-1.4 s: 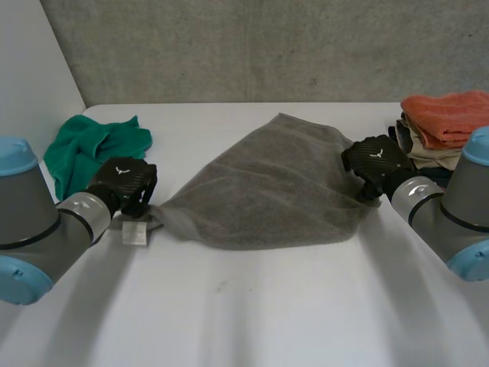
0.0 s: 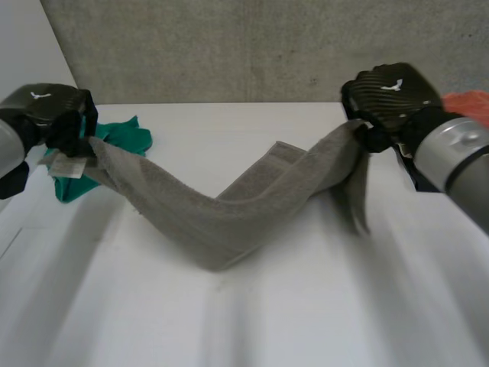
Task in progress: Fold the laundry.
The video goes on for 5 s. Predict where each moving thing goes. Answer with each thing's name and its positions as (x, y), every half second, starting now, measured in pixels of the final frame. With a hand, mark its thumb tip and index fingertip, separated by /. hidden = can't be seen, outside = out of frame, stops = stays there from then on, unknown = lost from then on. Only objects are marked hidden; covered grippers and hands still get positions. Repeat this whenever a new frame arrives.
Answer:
gray towel: (229, 199) (227, 197) (226, 195) (230, 194) (237, 192) (229, 186) (206, 170) (210, 174) (275, 183) (271, 198) (267, 212)
left robot hand: (83, 151)/(90, 141) (134, 198)/(146, 173) (185, 245)/(203, 205) (177, 223)/(192, 191) (154, 184)/(164, 164) (135, 141)/(142, 129) (116, 101)/(121, 87) (76, 134)/(83, 122) (99, 139)/(108, 128) (92, 193)/(103, 182) (85, 246)/(97, 236)
right robot hand: (364, 141)/(355, 125) (329, 164)/(323, 140) (293, 187)/(290, 155) (311, 204)/(304, 167) (343, 219)/(329, 179) (356, 244)/(341, 206) (316, 232)/(313, 205) (397, 165)/(390, 151) (441, 128)/(426, 115) (443, 177)/(421, 162) (445, 226)/(417, 209)

